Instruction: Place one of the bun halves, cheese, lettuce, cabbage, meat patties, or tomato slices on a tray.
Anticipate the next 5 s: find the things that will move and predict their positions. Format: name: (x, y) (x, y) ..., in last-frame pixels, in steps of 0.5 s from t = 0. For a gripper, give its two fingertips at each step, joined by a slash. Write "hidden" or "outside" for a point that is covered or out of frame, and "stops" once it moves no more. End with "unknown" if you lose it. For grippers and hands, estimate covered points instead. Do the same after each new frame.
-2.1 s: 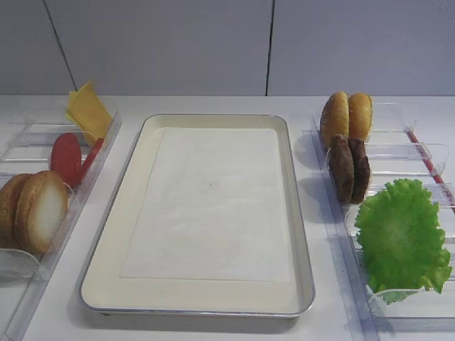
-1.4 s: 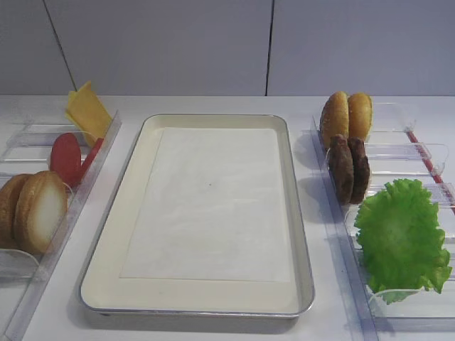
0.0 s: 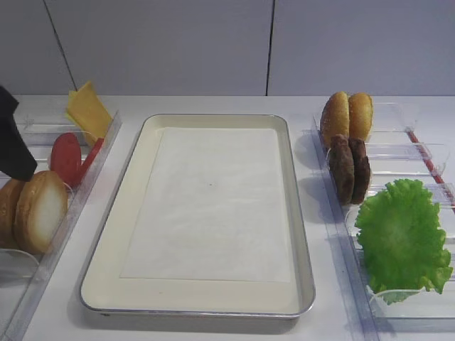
bun half with pale cut face: (42, 212) (42, 212) (42, 212) (42, 212) (43, 212) (44, 211) (43, 202) (63, 181) (127, 171) (192, 175) (204, 192)
robot's left gripper: outside/(26, 176) (22, 178)/(65, 176) (22, 185)/(65, 184) (24, 188)/(67, 187) (33, 200)/(69, 199) (35, 199)/(48, 200) (30, 190)/(41, 190) (25, 166)/(36, 165) (109, 161)/(118, 159) (176, 165)/(182, 160) (191, 185)/(198, 180)

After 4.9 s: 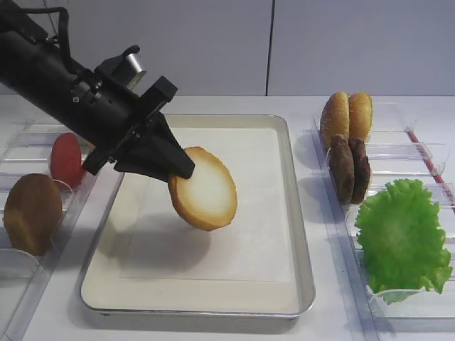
bun half with pale cut face: (203, 188) (210, 203) (213, 207) (207, 215) (200, 225) (199, 228) stops
robot's left gripper: (186, 180)/(193, 175) (195, 195)/(200, 190) (197, 198)/(203, 194) (184, 214)/(203, 201) (150, 206)/(176, 196) (100, 173)/(131, 171) outside/(2, 182) outside outside stops

